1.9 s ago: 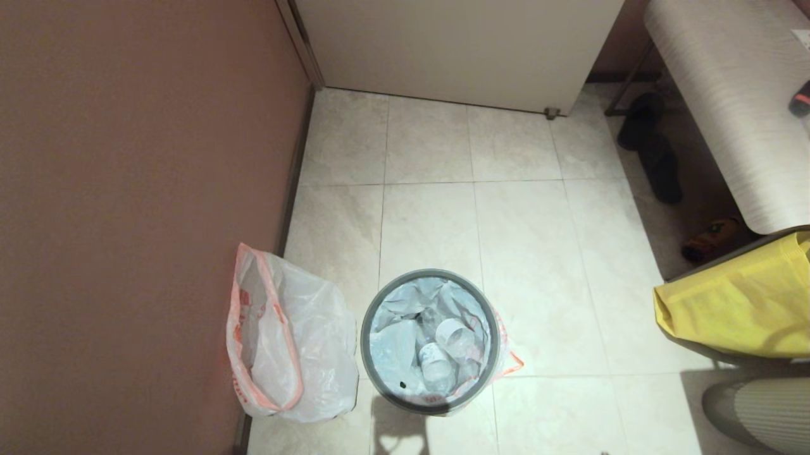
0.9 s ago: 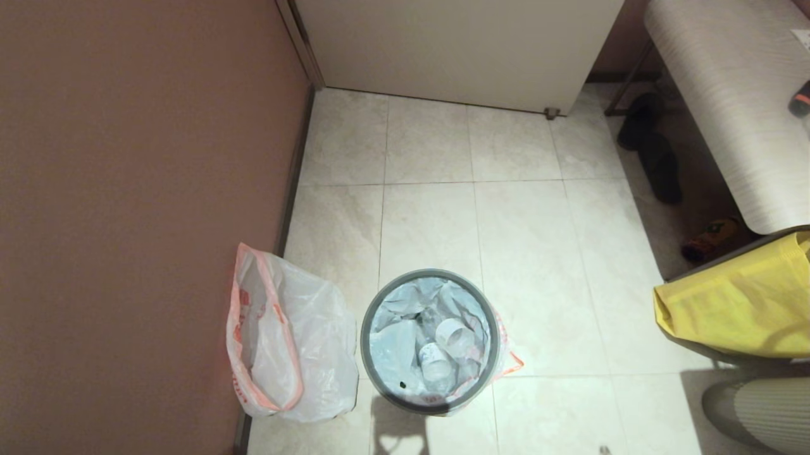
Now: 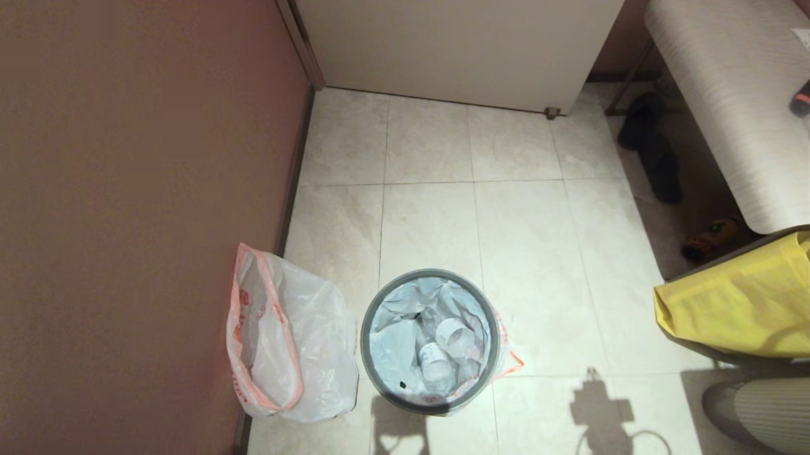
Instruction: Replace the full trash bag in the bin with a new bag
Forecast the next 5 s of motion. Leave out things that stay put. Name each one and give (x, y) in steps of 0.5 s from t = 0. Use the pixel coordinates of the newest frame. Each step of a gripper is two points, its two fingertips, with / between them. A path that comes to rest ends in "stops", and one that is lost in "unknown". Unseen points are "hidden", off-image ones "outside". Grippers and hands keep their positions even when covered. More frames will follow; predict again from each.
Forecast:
robot's right gripper: outside outside (760, 190)/(762, 190) (713, 207)/(715, 207) (667, 222)/(668, 222) (590, 257)/(591, 257) (552, 295)/(553, 295) (512, 297)/(513, 297) (505, 274)/(506, 274) (518, 285)/(519, 284) (498, 302)/(513, 296)

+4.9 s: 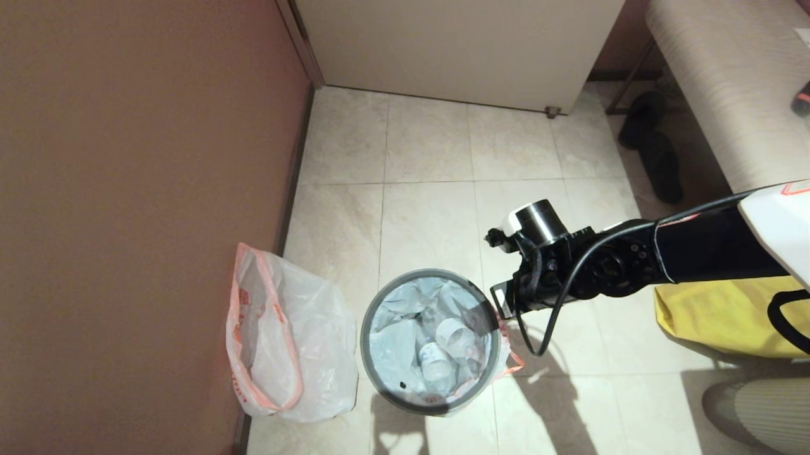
gray bin rim ring: (430, 341) (430, 341) (430, 341) (430, 344) (430, 343) (437, 344) (521, 336) (588, 331) (594, 340) (599, 348) (587, 361)
robot's right gripper: (505, 297)/(511, 295) (481, 312)/(514, 298) (474, 320)/(510, 304) (490, 315)/(492, 314) (487, 303)/(489, 302) (494, 305)/(497, 304) (571, 307)/(574, 306) (711, 308)/(716, 308) (686, 311)/(690, 311) (651, 338)/(654, 338) (637, 365)/(658, 363)

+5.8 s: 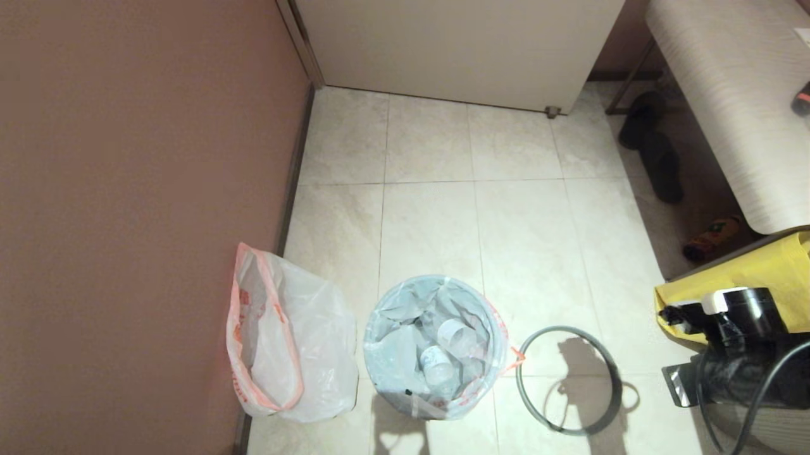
robot's right gripper: (672, 377)/(680, 376) (700, 372)/(702, 372) (680, 359)/(681, 359) (618, 342)/(619, 342) (566, 361)/(567, 361) (532, 368)/(551, 368) (512, 354)/(546, 353) (498, 348)/(537, 345) (498, 341)/(540, 334) (516, 335)/(553, 327) (539, 331)/(540, 331)

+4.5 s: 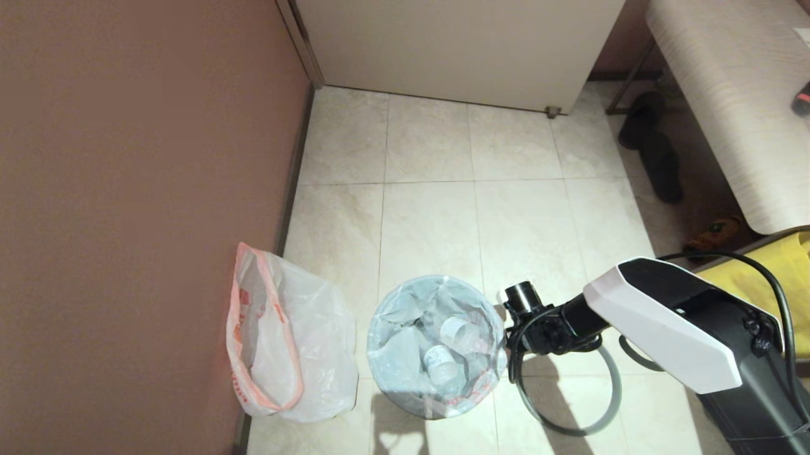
black trash bin: (435, 346) (437, 346) (451, 345) (452, 345) (466, 345) (462, 343) (458, 342) (442, 346) (473, 338) (483, 330) (481, 323)
white trash bag with bottles: (438, 346) (443, 346) (454, 347) (452, 348) (463, 347) (458, 345) (454, 343) (437, 348) (461, 341) (470, 333) (469, 327)
robot's right gripper: (516, 335)/(551, 327) (540, 331)/(541, 331) (538, 331)/(540, 331) (517, 349)/(519, 348) (491, 340)/(492, 340) (463, 334)/(464, 333) (455, 317)/(456, 317) (465, 309)/(466, 309) (473, 318)/(475, 318) (448, 338)/(449, 338) (454, 321)/(455, 321)

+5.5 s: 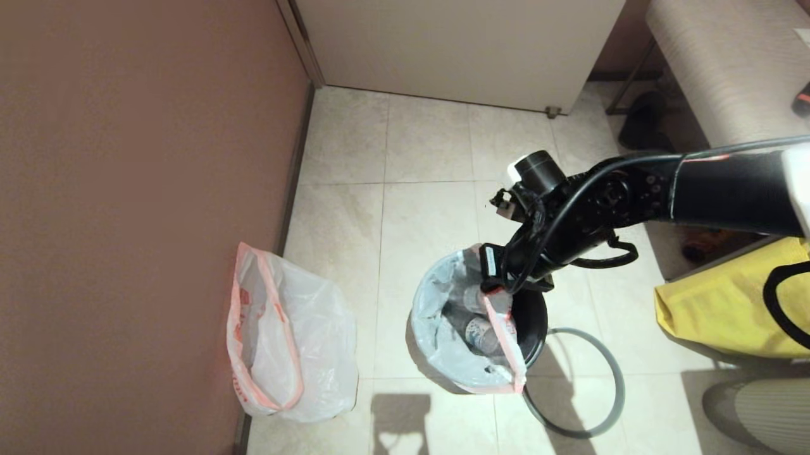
black trash bin: (480, 317) (482, 317) (485, 317) (484, 315) (474, 302) (481, 301) stops
white trash bag with bottles: (468, 321) (467, 320) (467, 318) (464, 315) (467, 292) (484, 278) (528, 235) (644, 184) (624, 200) (604, 216) (599, 230)
robot's right gripper: (482, 287)/(483, 287) (496, 275)/(497, 276) (489, 269)/(489, 269) (483, 246)/(484, 246) (493, 205)/(494, 206) (494, 162)/(495, 163) (607, 14)/(608, 16) outside outside (692, 121)/(693, 121) (695, 208)/(696, 208)

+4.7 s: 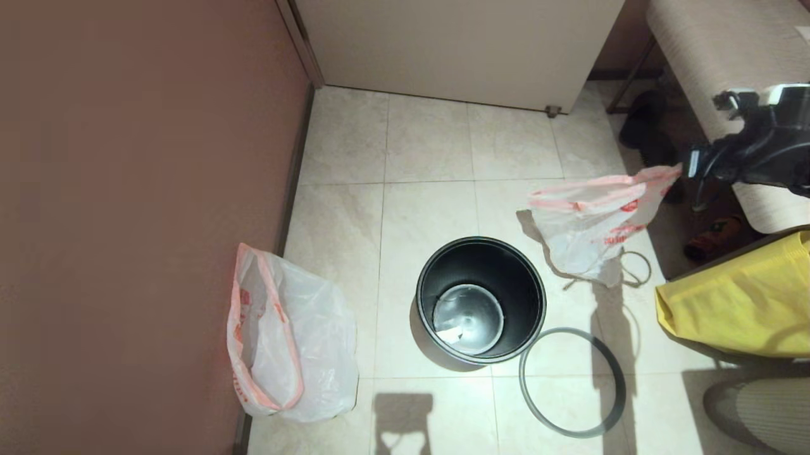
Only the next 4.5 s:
white trash bag with bottles: (597, 221) (601, 234) (599, 240) stops
robot's right gripper: (682, 155)/(683, 155) (702, 223)/(703, 224) (675, 205)/(705, 220) (699, 223)/(723, 239) (762, 281)/(764, 281) outside outside stops

